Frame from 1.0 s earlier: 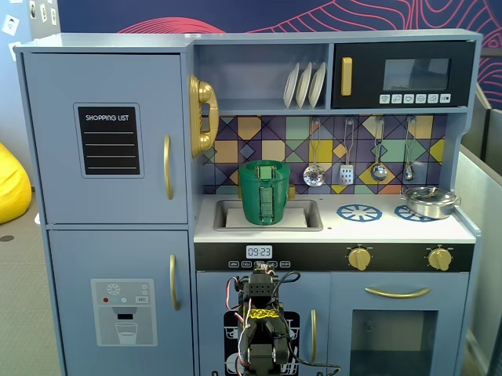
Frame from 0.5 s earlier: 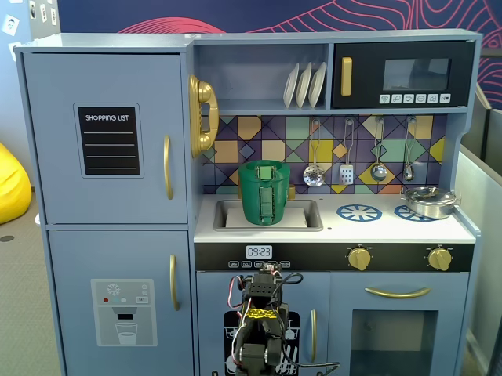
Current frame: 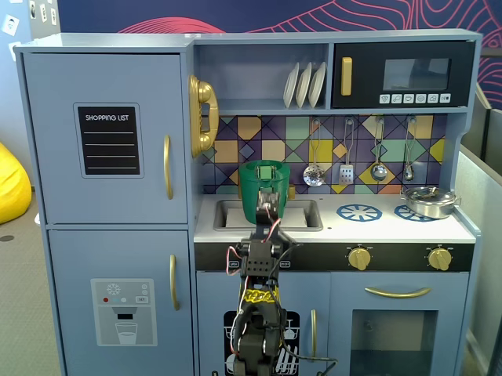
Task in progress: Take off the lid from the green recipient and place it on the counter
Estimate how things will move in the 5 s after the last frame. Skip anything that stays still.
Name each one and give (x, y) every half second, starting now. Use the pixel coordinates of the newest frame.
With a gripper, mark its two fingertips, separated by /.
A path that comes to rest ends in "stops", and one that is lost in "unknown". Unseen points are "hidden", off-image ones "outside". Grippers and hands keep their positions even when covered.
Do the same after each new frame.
green round lid: (264, 170) (264, 170) (264, 170) (264, 170) (264, 170) (259, 159) (287, 162) (318, 187) (348, 211) (355, 216) (355, 216)
black robot gripper: (262, 228)/(274, 228) (256, 195)/(274, 195) (256, 179)/(274, 179) (257, 173)/(273, 173) (258, 170)/(272, 170) (255, 161)/(268, 161) (277, 165)/(290, 165) (307, 189)/(320, 188) (336, 213)/(349, 212) (317, 213)/(336, 211) (284, 262)/(296, 262)

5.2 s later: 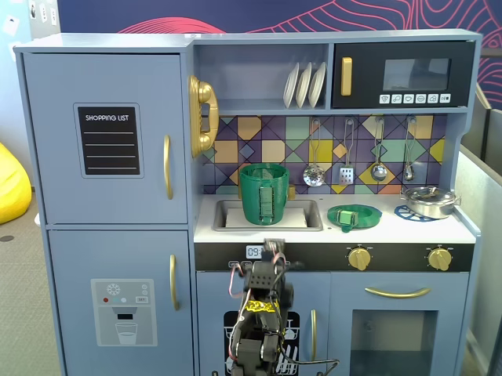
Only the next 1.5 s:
black robot gripper: (271, 284)/(280, 284) (269, 290)/(277, 290) (266, 296)/(273, 296) (265, 300)/(271, 300)

